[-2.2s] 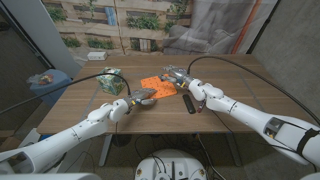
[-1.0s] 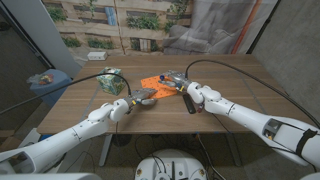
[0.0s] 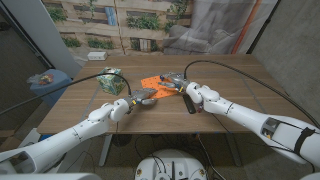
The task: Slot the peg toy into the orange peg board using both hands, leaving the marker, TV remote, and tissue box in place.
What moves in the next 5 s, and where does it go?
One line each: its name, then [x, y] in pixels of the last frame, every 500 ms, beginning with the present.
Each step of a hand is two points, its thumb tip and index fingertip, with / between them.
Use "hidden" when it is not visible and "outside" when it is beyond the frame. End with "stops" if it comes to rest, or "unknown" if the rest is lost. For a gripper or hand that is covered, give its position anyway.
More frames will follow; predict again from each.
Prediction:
robot's right hand: [159, 79] [159, 80] [160, 81] [159, 82] [159, 83] [159, 85] [159, 85] [160, 86] stops

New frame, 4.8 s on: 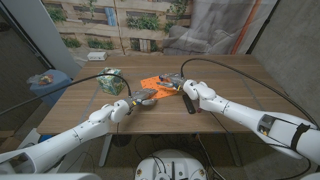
left robot hand: [157, 100]/[157, 91] [157, 100]/[157, 91] [157, 100]/[157, 91] [157, 100]/[158, 91] [157, 101]/[158, 91] [157, 101]/[158, 92] [157, 100]/[157, 92] [155, 98]/[156, 91] [154, 92]/[155, 86] [153, 86]/[153, 81] [150, 80]/[148, 74]
right robot hand: [157, 83]/[159, 76] [157, 83]/[159, 76] [157, 82]/[160, 76] [157, 81]/[161, 76] [159, 79]/[162, 74] [161, 75]/[161, 71] [164, 70]/[161, 67] [167, 67]/[164, 64] [172, 64]/[169, 61] [179, 59]/[176, 56] [187, 57]/[185, 53]

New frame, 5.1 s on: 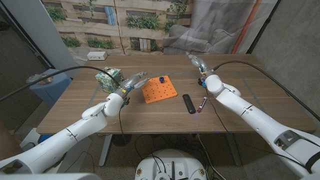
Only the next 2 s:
left robot hand: [149, 78]/[147, 73] [146, 73]/[145, 68] [144, 67]/[142, 63] [141, 67]/[140, 63] [139, 70]/[139, 65]
right robot hand: [189, 57]/[186, 53] [193, 57]/[193, 52] [196, 57]/[199, 51] [201, 56]/[205, 51] [205, 55]/[211, 52]

